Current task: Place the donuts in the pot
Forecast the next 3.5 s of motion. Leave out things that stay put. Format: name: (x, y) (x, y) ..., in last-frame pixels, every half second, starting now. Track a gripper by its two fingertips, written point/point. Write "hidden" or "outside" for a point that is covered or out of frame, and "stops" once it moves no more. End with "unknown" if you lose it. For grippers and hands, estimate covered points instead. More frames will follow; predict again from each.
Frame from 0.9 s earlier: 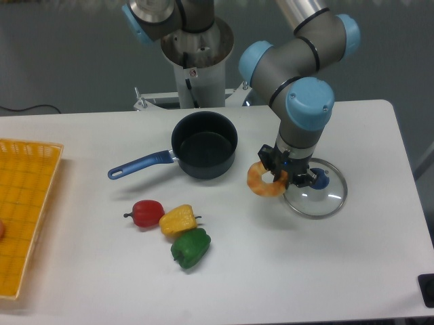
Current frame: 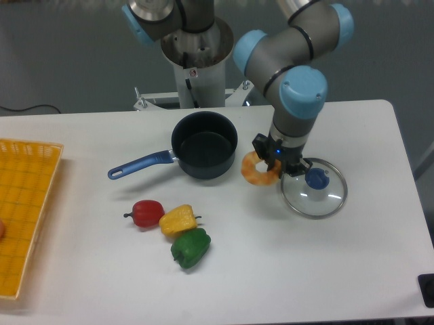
orange glazed donut: (260, 169) (240, 152) (213, 133) (205, 127) (205, 134) (210, 144) (214, 146) (218, 148)
gripper: (284, 180)/(272, 173) (265, 162)/(253, 155) (234, 143)/(221, 136) (223, 135)/(212, 128) (224, 144)/(212, 137) (223, 149)/(210, 140) (226, 150)/(207, 139) (237, 157)/(209, 140)

